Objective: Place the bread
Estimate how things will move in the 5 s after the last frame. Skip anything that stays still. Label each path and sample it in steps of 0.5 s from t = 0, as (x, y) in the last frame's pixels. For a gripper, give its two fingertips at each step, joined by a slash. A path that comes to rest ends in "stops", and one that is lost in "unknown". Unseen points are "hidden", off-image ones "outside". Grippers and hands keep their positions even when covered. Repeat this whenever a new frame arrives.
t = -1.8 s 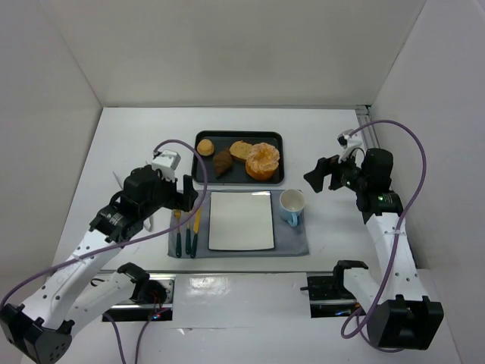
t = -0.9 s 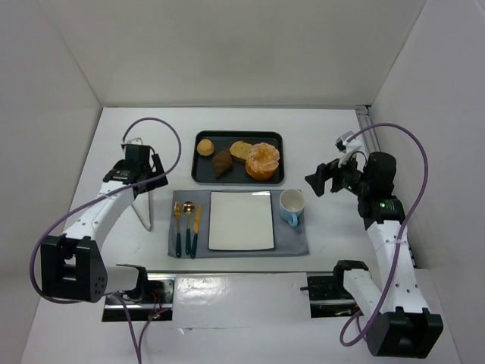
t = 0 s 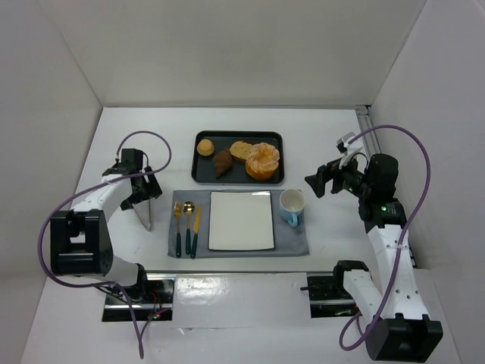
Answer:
metal tongs: (138, 196) (138, 196) (138, 196) (140, 196) (145, 191) (161, 174) (175, 167) (180, 170) (194, 167) (205, 166) (206, 166)
left gripper: (124, 209)/(159, 194) (123, 209)/(158, 196) (123, 212)/(158, 200) (131, 212)/(154, 204) (137, 207)/(155, 201) (150, 192)/(168, 188) (166, 184)/(173, 176) (175, 182)/(168, 169) (189, 178)/(182, 166) (200, 176)/(193, 164) (201, 177)/(194, 164)

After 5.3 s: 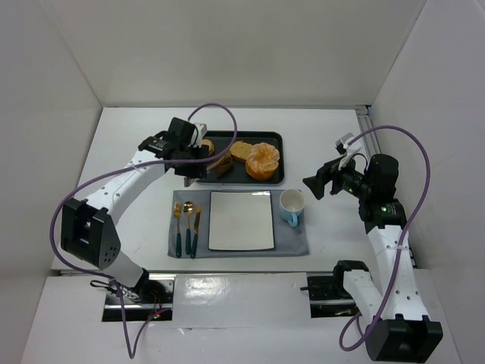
metal tongs: (208, 168) (209, 169) (210, 170) (210, 178) (211, 198) (211, 205) (211, 211) (209, 195) (226, 171) (241, 158) (241, 158)
brown croissant: (223, 162) (224, 162) (224, 163) (224, 172) (229, 192) (230, 199) (230, 205) stops
left gripper: (202, 178)/(196, 166) (203, 180)/(196, 168) (204, 181)/(197, 169) (203, 190)/(198, 176) (204, 212)/(201, 194) (204, 218)/(202, 198) (205, 224)/(202, 203) (205, 211)/(200, 189) (222, 185)/(213, 169) (235, 169)/(227, 158) (234, 171)/(226, 159)

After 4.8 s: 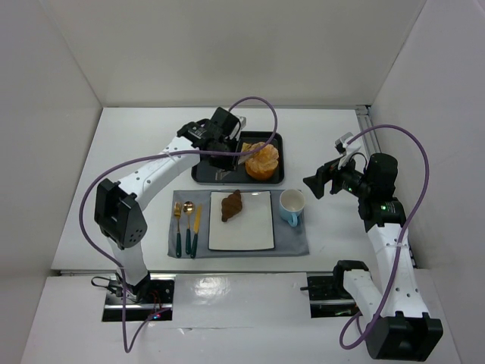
metal tongs: (242, 158) (239, 158) (236, 149) (217, 171) (212, 208) (213, 218) (214, 217) (196, 201) (160, 180) (141, 175) (143, 183)
large round orange bread: (261, 161) (259, 162) (262, 150) (253, 171) (248, 211) (249, 224) stops
left gripper: (235, 171)/(227, 159) (232, 171)/(225, 160) (229, 161)/(222, 150) (208, 186)/(203, 171) (203, 220)/(200, 204) (205, 230)/(202, 213) (205, 231)/(202, 211) (186, 220)/(189, 201) (151, 201)/(167, 190) (130, 195)/(156, 188) (128, 196)/(159, 187)

